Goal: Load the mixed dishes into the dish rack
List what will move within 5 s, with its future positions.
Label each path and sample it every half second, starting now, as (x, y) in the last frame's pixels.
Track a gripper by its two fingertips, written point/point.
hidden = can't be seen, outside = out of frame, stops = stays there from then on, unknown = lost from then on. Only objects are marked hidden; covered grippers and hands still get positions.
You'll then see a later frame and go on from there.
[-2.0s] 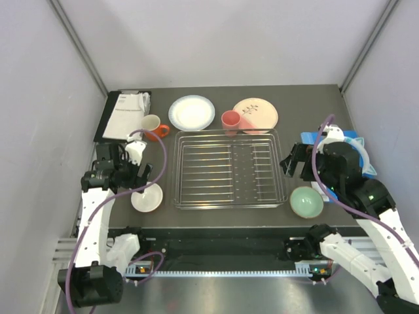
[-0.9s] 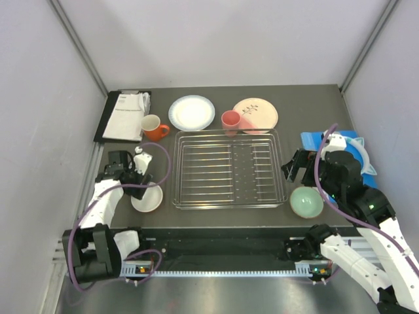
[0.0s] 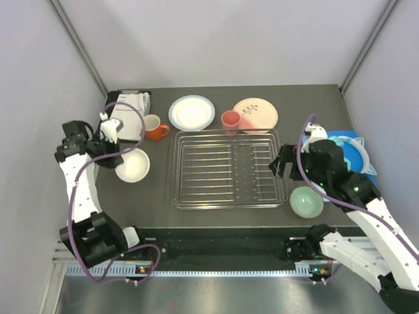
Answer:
orange bowl with white inside: (132, 165) (169, 151) (179, 149) (181, 148) (184, 147) (212, 149) (263, 151) (266, 155) stops
robot's left gripper: (123, 161)/(123, 161) (160, 144)/(160, 144) (168, 143)/(168, 143) (173, 144)/(174, 144) (174, 143)/(175, 143) (157, 139)/(178, 146) (151, 140)/(173, 148) (151, 142)/(172, 150) (152, 144)/(173, 151) (152, 146)/(172, 153) (152, 147)/(172, 155)
robot's right gripper: (270, 165)/(294, 164) (215, 156)/(238, 147) (193, 156)/(215, 147) (185, 153)/(205, 146) (195, 143)/(197, 143) (227, 141)/(230, 140) (277, 146)/(280, 146) (281, 151)/(283, 151) (275, 150)/(277, 150) (264, 151)/(283, 145) (287, 145)/(314, 153)

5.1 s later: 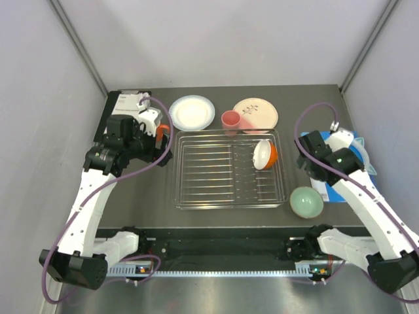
green bowl: (306, 202) (306, 202) (306, 202) (306, 201) (306, 196) (307, 192) (307, 192) (305, 192) (300, 181) (302, 173) (289, 156)
robot's left gripper: (152, 147)/(172, 155) (152, 147)/(172, 155) (150, 143)/(171, 152) (149, 141)/(170, 151) (149, 142)/(169, 151) (148, 143)/(169, 152) (146, 143)/(167, 153) (144, 140)/(166, 150) (143, 139)/(165, 149) (143, 138)/(164, 149) (144, 141)/(165, 151)
robot's right gripper: (307, 163)/(332, 176) (307, 196)/(328, 211) (304, 197)/(321, 208) (307, 198)/(311, 200) (305, 184)/(311, 188) (309, 177)/(326, 190) (308, 196)/(324, 207) (308, 197)/(318, 205) (311, 192)/(311, 192) (328, 177)/(328, 178) (298, 154)/(298, 155)

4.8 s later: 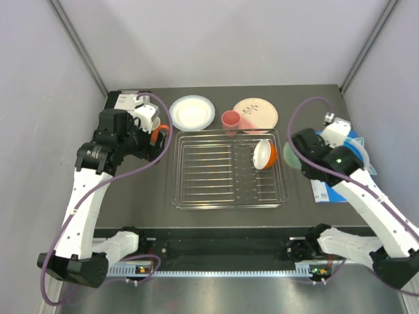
green bowl: (297, 155) (270, 158) (265, 168) (267, 169) (268, 169) (269, 178) (269, 183) stops
robot's left gripper: (144, 141)/(164, 151) (143, 142)/(164, 151) (143, 142)/(164, 151) (143, 142)/(164, 151) (157, 146)/(174, 153) (161, 143)/(177, 149) (162, 143)/(178, 149) (161, 142)/(178, 148) (165, 149)/(181, 154) (171, 168)/(183, 173) (172, 170)/(180, 175)
robot's right gripper: (319, 157)/(320, 157) (290, 153)/(291, 153) (283, 163)/(283, 163) (281, 167)/(281, 167) (290, 167)/(291, 167) (286, 170)/(286, 169) (274, 177)/(281, 173) (260, 178)/(277, 169) (259, 130)/(285, 130) (280, 121)/(299, 127) (267, 123)/(283, 127)

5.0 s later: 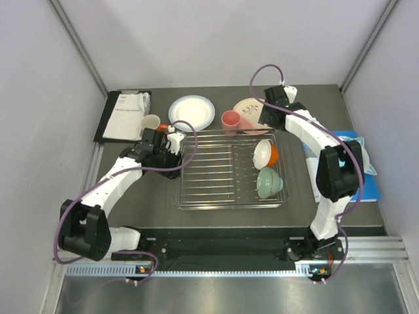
white deep plate: (192, 113) (192, 113) (192, 113) (192, 113) (192, 113) (192, 113) (194, 114) (205, 118) (205, 119) (206, 118) (212, 114)
robot's left gripper: (172, 171)/(180, 175) (172, 173)/(178, 177) (172, 174)/(178, 179) (161, 111)/(178, 121) (158, 97)/(173, 100) (165, 104)/(179, 106) (173, 107)/(184, 109) (191, 110)/(201, 113) (191, 110)/(201, 113) (182, 106)/(198, 109) (120, 77)/(138, 74)
robot's right gripper: (266, 122)/(282, 127) (265, 128)/(280, 132) (262, 131)/(276, 134) (261, 112)/(280, 117) (228, 94)/(245, 98) (216, 101)/(230, 106) (217, 104)/(229, 110) (217, 106)/(226, 112) (219, 112)/(219, 112) (220, 109)/(220, 109) (225, 99)/(225, 100)

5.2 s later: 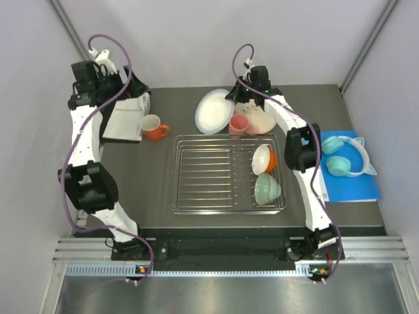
white deep plate: (215, 112) (199, 115) (216, 116) (235, 119) (237, 136) (237, 137) (238, 148) (238, 151) (239, 152) (239, 154) (238, 160)
robot's left gripper: (129, 90)/(147, 87) (137, 120)/(153, 116) (133, 120)/(149, 116) (132, 123)/(149, 118) (139, 136)/(155, 131) (149, 143)/(164, 139) (149, 143)/(164, 139) (148, 143)/(164, 139) (148, 143)/(164, 139) (147, 143)/(163, 139) (146, 138)/(162, 135)
robot's right gripper: (225, 99)/(225, 99) (209, 99)/(210, 99) (215, 76)/(215, 75) (242, 98)/(242, 98) (232, 133)/(232, 132) (231, 132)/(231, 131) (228, 147)/(228, 147) (229, 148)/(228, 148) (228, 147)/(228, 144) (232, 153)/(233, 141) (242, 163)/(246, 145)

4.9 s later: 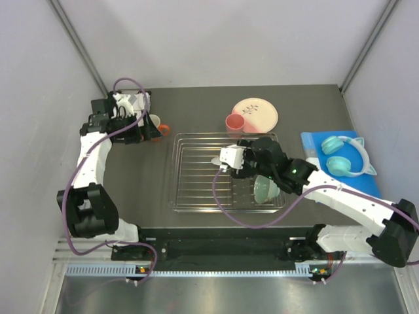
cream and pink plate with twig pattern: (255, 116) (255, 116) (255, 116) (255, 116) (255, 116) (255, 116) (251, 116) (239, 115) (236, 112) (231, 109) (231, 109)
robot's left gripper: (146, 139)/(162, 135) (145, 137)/(161, 133) (143, 130)/(160, 127) (171, 83)/(188, 83) (202, 108)/(215, 105) (209, 105)/(222, 103) (213, 112)/(225, 109) (218, 113)/(230, 110) (215, 110)/(226, 107) stops
robot's right gripper: (242, 163)/(245, 145) (245, 173)/(252, 147) (252, 152)/(270, 130) (283, 90)/(301, 98) (273, 95)/(287, 106) (273, 102)/(285, 114) (266, 106)/(277, 118) (249, 110)/(260, 120) (245, 105)/(255, 117) (238, 109)/(242, 117) (232, 116)/(233, 117)

